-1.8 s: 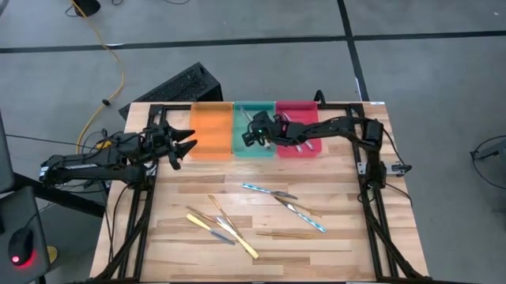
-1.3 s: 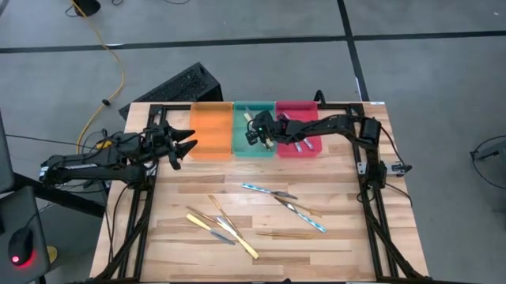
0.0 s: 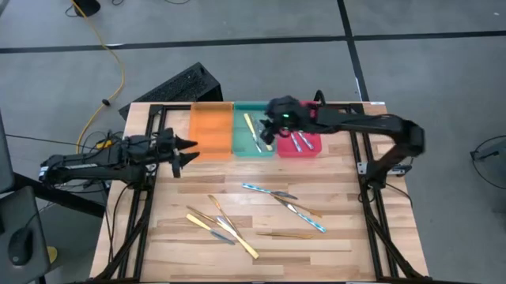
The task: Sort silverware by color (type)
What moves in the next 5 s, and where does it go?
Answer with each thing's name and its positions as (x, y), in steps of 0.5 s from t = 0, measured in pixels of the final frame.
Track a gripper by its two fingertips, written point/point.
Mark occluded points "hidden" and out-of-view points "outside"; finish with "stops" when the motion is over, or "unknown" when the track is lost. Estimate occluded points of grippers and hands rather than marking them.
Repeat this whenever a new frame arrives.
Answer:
gold knife: (225, 216) (225, 216) (225, 216) (225, 216) (225, 216) (226, 215) (227, 207) (226, 187) (225, 157) (215, 137) (216, 138)
robot's left gripper: (198, 145)/(201, 154) (214, 179)/(211, 190) (227, 198)/(223, 209) (234, 215)/(226, 224) (235, 217)/(227, 224) (231, 218)/(229, 220) (230, 217)/(229, 217) (235, 192)/(235, 192) (227, 156)/(227, 156) (212, 140)/(212, 140) (213, 141)/(213, 141)
robot's right gripper: (259, 121)/(264, 115) (281, 138)/(285, 130) (275, 150)/(278, 142) (275, 151)/(278, 143) (276, 152)/(279, 144) (276, 152)/(279, 144) (276, 152)/(279, 143) (277, 152)/(280, 144) (271, 147)/(275, 139) (233, 142)/(234, 133) (216, 148)/(216, 134)

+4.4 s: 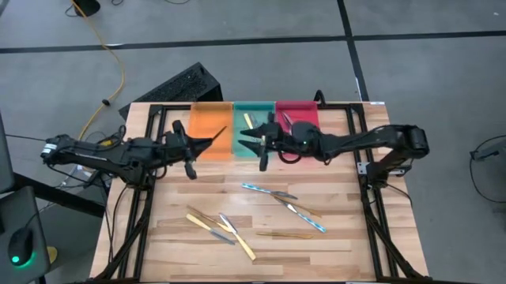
gold knife: (215, 137) (216, 138) (216, 138) (215, 138) (218, 130) (211, 127) (209, 129) (208, 133) stops
robot's left gripper: (212, 140)/(212, 140) (213, 141)/(213, 141) (213, 141)/(213, 142) (213, 141)/(213, 141) (205, 129)/(207, 133) (180, 116)/(184, 120) (178, 121)/(181, 125) stops
robot's right gripper: (238, 141)/(240, 132) (216, 150)/(217, 136) (213, 142)/(213, 128) (213, 135)/(213, 134) (217, 124)/(217, 123) (212, 123)/(212, 122) (204, 123)/(204, 122) (204, 138)/(203, 137) stops

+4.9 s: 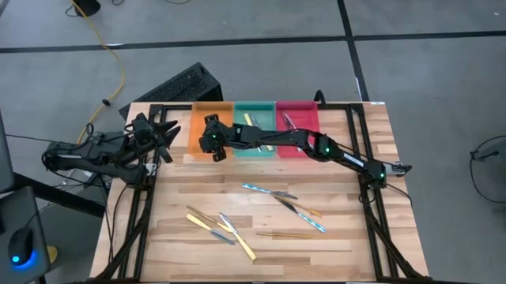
blue-handled knife: (270, 192) (270, 192) (270, 192) (270, 192) (270, 192) (270, 192) (270, 192) (270, 192) (272, 184) (273, 178) (273, 178)
robot's right gripper: (205, 138)/(204, 135) (205, 141)/(204, 135) (207, 134)/(206, 123) (262, 137)/(263, 125) (295, 174)/(298, 163) (290, 210)/(294, 200) (297, 211)/(301, 202) (300, 210)/(303, 202) (301, 204)/(302, 202) (300, 202)/(300, 201) (299, 197)/(299, 195)

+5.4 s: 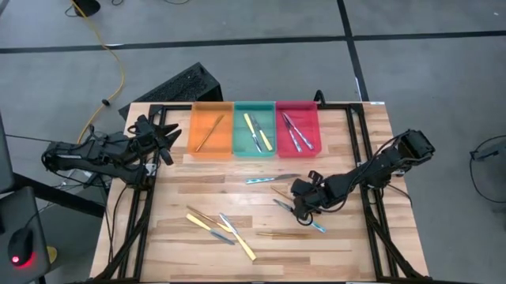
gold knife: (295, 201) (295, 201) (294, 201) (289, 194) (272, 172) (254, 144) (235, 130) (210, 127) (205, 124) (207, 118) (209, 121)
robot's right gripper: (295, 198)/(297, 193) (290, 202)/(293, 194) (293, 198)/(293, 198) (287, 195)/(287, 195) (268, 176)/(268, 176) (252, 142)/(252, 142) (234, 131)/(234, 131) (205, 122)/(205, 121) (204, 122)/(204, 122) (207, 118)/(207, 118) (209, 121)/(209, 121)

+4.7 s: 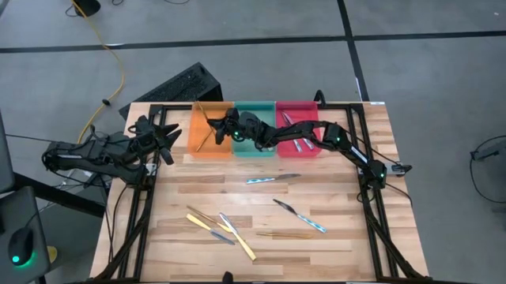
gold knife: (208, 121) (210, 121) (213, 121) (213, 121) (213, 122) (212, 122) (206, 128) (202, 132) stops
robot's right gripper: (208, 121)/(208, 121) (210, 120)/(210, 120) (212, 120)/(213, 120) (212, 120)/(213, 119) (211, 120)/(213, 119) (209, 120)/(212, 118) (208, 110)/(210, 107) (230, 100)/(231, 95) (290, 119)/(292, 112) (316, 144)/(318, 136) (308, 161)/(311, 154)

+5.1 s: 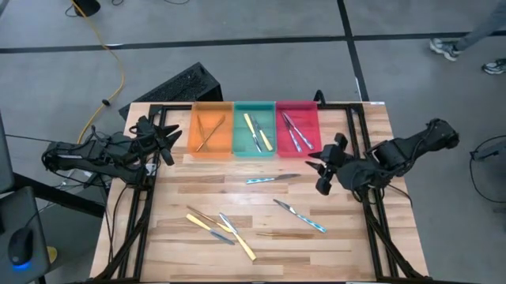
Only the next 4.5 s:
robot's left gripper: (180, 126)/(183, 130) (180, 126)/(183, 130) (180, 126)/(183, 130) (182, 130)/(185, 134) (187, 137)/(189, 141) (202, 146)/(203, 151) (186, 142)/(186, 149) (171, 133)/(172, 137) (180, 140)/(182, 144) (182, 141)/(184, 145)
robot's right gripper: (306, 162)/(309, 155) (302, 166)/(305, 159) (294, 165)/(297, 158) (290, 164)/(292, 156) (278, 175)/(280, 167) (261, 203)/(261, 195) (294, 181)/(296, 174) (304, 174)/(306, 168) (298, 194)/(301, 188) (298, 204)/(301, 199)

